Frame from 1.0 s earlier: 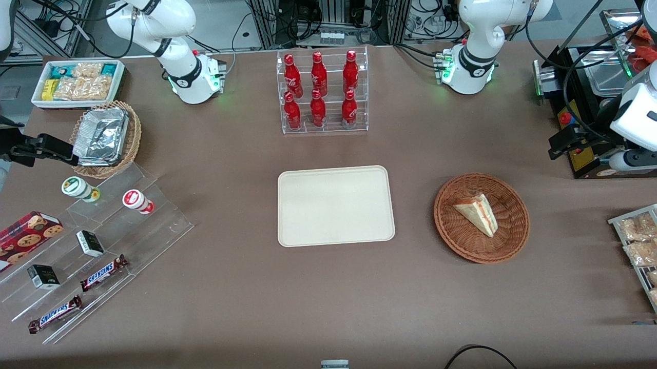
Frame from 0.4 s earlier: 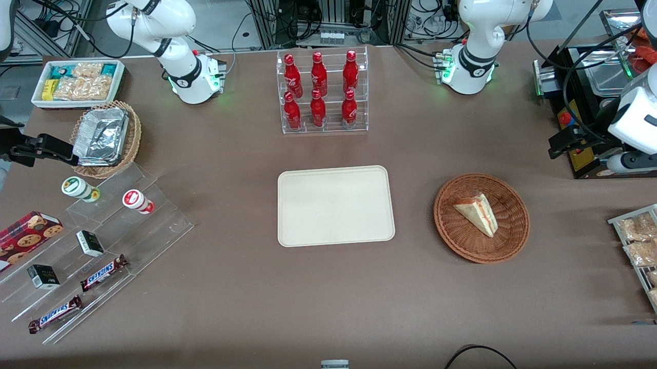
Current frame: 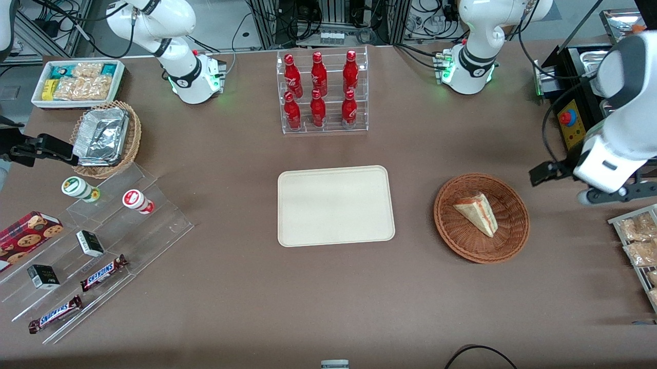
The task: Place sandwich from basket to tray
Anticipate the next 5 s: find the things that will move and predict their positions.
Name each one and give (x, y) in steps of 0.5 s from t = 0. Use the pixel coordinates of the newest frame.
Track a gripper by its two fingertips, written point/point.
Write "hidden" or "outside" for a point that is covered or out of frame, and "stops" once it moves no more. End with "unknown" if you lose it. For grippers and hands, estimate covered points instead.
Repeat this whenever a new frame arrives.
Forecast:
triangular sandwich: (477, 214) (477, 214) (477, 214) (477, 214) (480, 211) (487, 202) (451, 195) (368, 204) (332, 208) stops
gripper: (534, 183)/(572, 177) (508, 212)/(533, 196) (482, 209)/(503, 192) (468, 213)/(487, 197) (470, 212)/(480, 203) (487, 200)/(492, 195) (445, 182)/(450, 179) (361, 187)/(366, 186) (328, 194)/(334, 193) (332, 198)/(337, 197) (330, 199)/(341, 198)

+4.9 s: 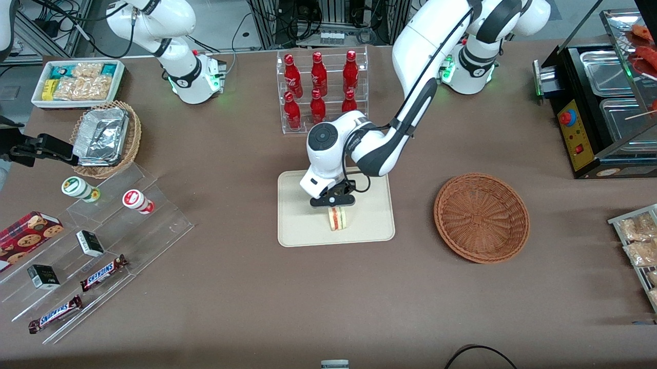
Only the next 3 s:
gripper: (333, 198)/(339, 198) (322, 198)/(347, 195) (348, 190)/(381, 182) (423, 175)/(461, 165) (499, 159)/(541, 152) (559, 140)/(602, 136) (538, 146)/(582, 145)

